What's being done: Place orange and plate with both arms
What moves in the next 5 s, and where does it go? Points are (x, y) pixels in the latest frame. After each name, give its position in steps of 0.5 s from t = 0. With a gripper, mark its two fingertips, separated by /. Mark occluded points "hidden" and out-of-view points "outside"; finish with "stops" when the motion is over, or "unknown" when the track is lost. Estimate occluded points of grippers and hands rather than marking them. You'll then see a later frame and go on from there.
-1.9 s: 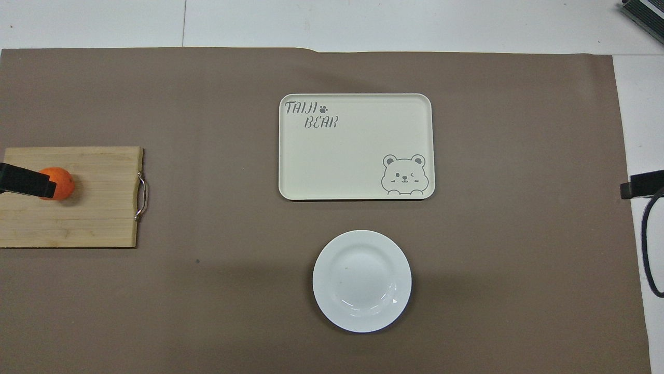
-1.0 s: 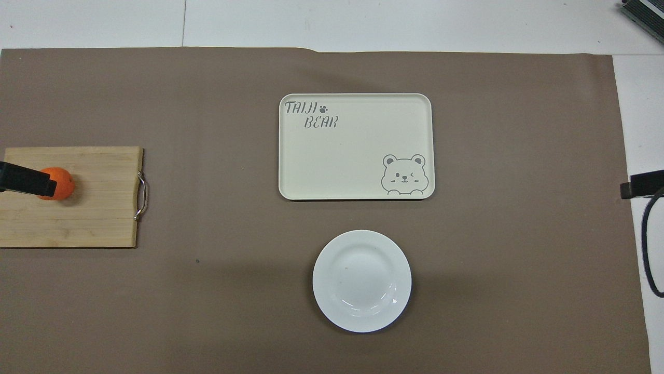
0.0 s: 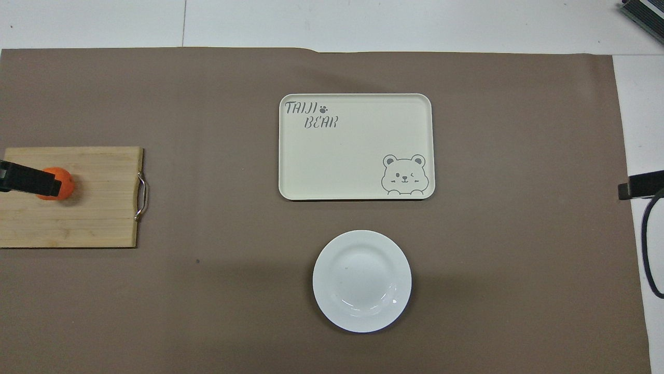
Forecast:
orange: (53, 184) (53, 184) (53, 184) (53, 184) (53, 184) (53, 184) (53, 184) (53, 184) (52, 182) (64, 177) (111, 180)
robot's left gripper: (48, 186)/outside (43, 185)/outside (44, 185)/outside (39, 157)/outside (20, 150)/outside (35, 158)/outside (67, 175)/(30, 161) (67, 180)/(30, 167) (63, 186)/(30, 176) (65, 176)/(34, 165) (99, 185)/(70, 170)

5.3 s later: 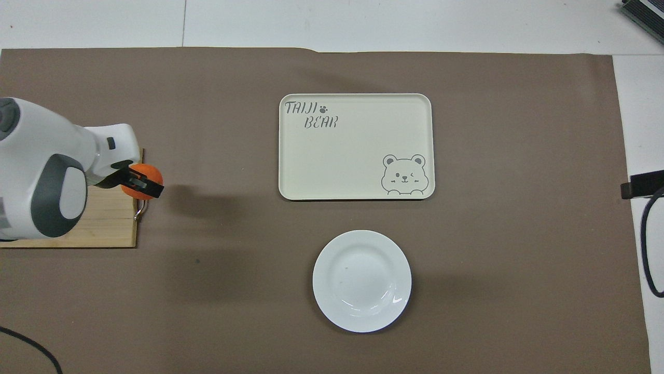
orange: (142, 182) (270, 214) hidden hidden hidden hidden hidden hidden (359, 270) stops
robot's left gripper: (163, 188)/(134, 174) (283, 217)/(252, 204) (357, 257)/(325, 242) (375, 272)/(344, 256) (379, 283)/(349, 266) (376, 287)/(345, 269) (376, 290)/(341, 270) (351, 270)/(313, 252) (267, 209)/(227, 193) (161, 154)/(112, 138) (87, 164)/(33, 148)
robot's right gripper: outside/(628, 191) outside/(628, 191) outside/(628, 191) outside/(628, 191) outside/(628, 191) outside/(628, 192) outside/(630, 192) outside/(611, 197) (615, 210)/(565, 213) (530, 219)/(496, 215) (485, 243)/(461, 244)

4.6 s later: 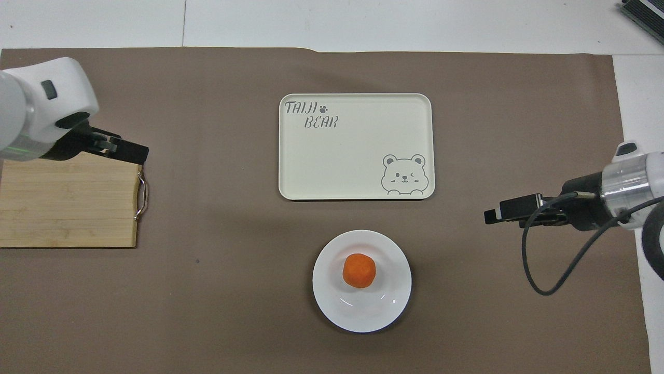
orange: (359, 270) (359, 270) (359, 270) (359, 270) (359, 270) (359, 270) (359, 270) (355, 270) (350, 277) (347, 288) (351, 294)
robot's left gripper: (140, 152)/(89, 136) (81, 166)/(27, 150) (54, 174)/outside (48, 174)/outside (50, 177)/outside (47, 176)/outside (45, 176)/outside (38, 177)/outside stops
robot's right gripper: (519, 221)/(487, 217) (482, 246)/(458, 248) (454, 266)/(438, 266) (439, 280)/(426, 278) (419, 277)/(408, 280) (413, 283)/(401, 285) (404, 284)/(391, 286) (394, 286)/(387, 287) (392, 284)/(391, 285) stops

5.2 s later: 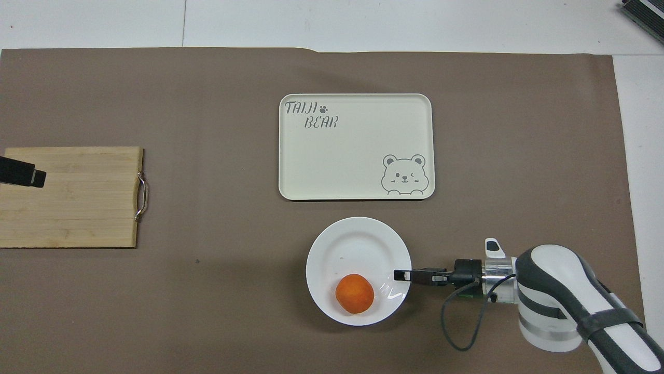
orange: (355, 294) (384, 256) (392, 218) (394, 192) (374, 155) (342, 139) (337, 140) (333, 144) (336, 145) stops
white round plate: (359, 271) (364, 241) (375, 204) (381, 179) (379, 157) (361, 151) (357, 151) (354, 154) (357, 156) stops
robot's right gripper: (394, 274)/(394, 275) (401, 247)/(401, 247) (409, 214)/(409, 213) (416, 189)/(415, 189) (415, 165)/(415, 165) (394, 161)/(393, 160) (392, 161)/(391, 160) (388, 164)/(387, 163) (391, 165)/(388, 163) (419, 158)/(398, 151) (458, 147)/(427, 147)

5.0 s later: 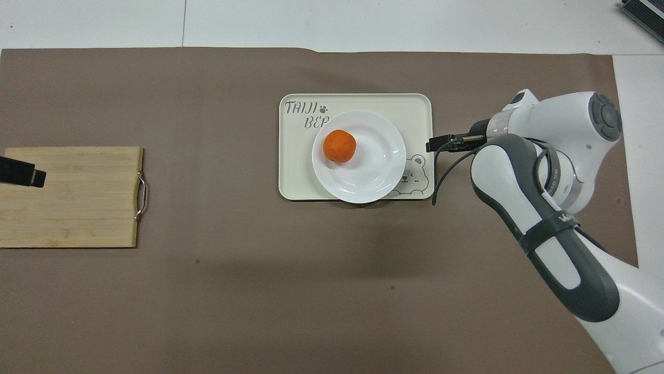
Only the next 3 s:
robot's right gripper: (461, 146)/(429, 147) (516, 157)/(477, 159) (589, 171)/(544, 171) (627, 191)/(576, 186) outside/(626, 195) outside/(617, 200) outside/(613, 199)

